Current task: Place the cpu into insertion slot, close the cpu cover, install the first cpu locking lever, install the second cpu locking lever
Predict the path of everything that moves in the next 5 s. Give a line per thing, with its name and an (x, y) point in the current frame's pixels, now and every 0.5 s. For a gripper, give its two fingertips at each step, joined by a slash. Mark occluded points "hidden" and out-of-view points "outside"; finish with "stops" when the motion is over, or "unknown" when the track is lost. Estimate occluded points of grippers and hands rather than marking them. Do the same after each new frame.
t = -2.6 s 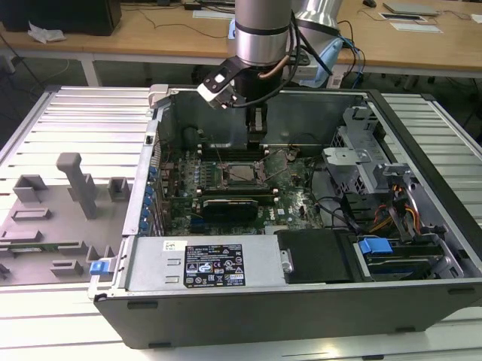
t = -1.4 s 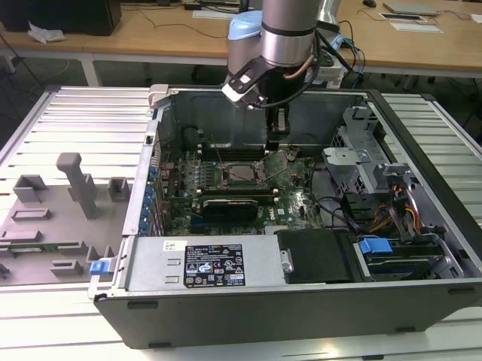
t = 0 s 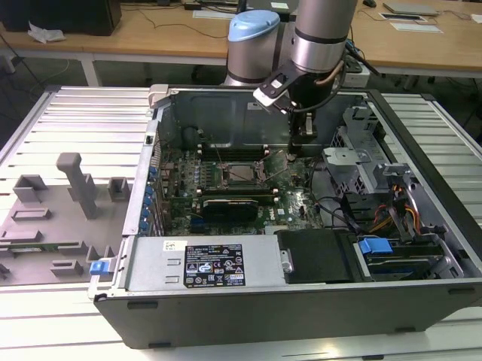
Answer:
metal CPU cover: (274, 165) (274, 165) (274, 165) (273, 165) (269, 164) (265, 164) (262, 164) (258, 163) (242, 173) stops
gripper: (293, 152)/(293, 152) (295, 155)/(295, 155) (294, 159)/(294, 159) (294, 160)/(294, 159) (285, 159)/(285, 159) (281, 159)/(281, 159) (274, 158)/(274, 158) (268, 158)/(268, 157) (260, 157)/(260, 157) (256, 158)/(256, 158) (250, 158)/(250, 158)

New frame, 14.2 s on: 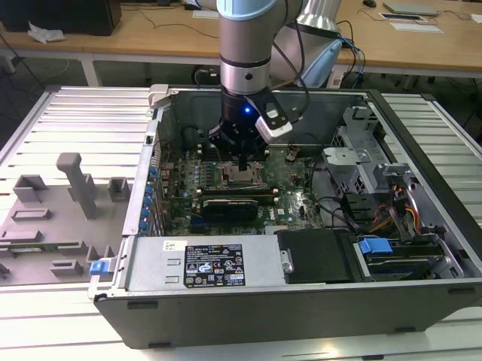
gripper: (243, 168)/(242, 168) (242, 168)/(242, 168) (240, 168)/(240, 168) (234, 169)/(233, 169) (230, 169)/(230, 169) (230, 172)/(229, 172) (228, 174)/(228, 174) (228, 175)/(227, 175) (228, 175)/(227, 175) (228, 172)/(227, 172) (233, 171)/(233, 171)

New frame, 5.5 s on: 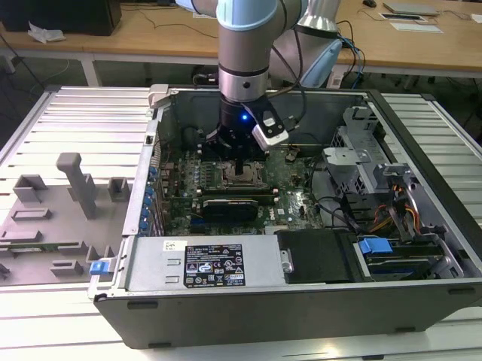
gripper: (240, 172)/(239, 172) (242, 171)/(242, 171) (243, 167)/(242, 167) (244, 166)/(243, 166) (244, 164)/(244, 164) stops

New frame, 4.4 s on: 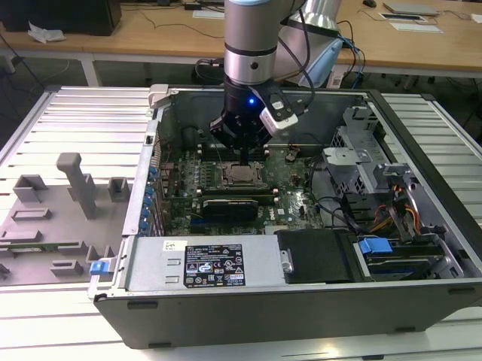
gripper: (244, 162)/(243, 162) (242, 162)/(242, 162) (231, 162)/(231, 162) (223, 162)/(222, 162) (216, 162)/(216, 162) (212, 162)/(212, 162) (212, 159)/(212, 159) (211, 156)/(211, 156) (208, 150)/(208, 150) (207, 144)/(206, 144) (209, 143)/(209, 143)

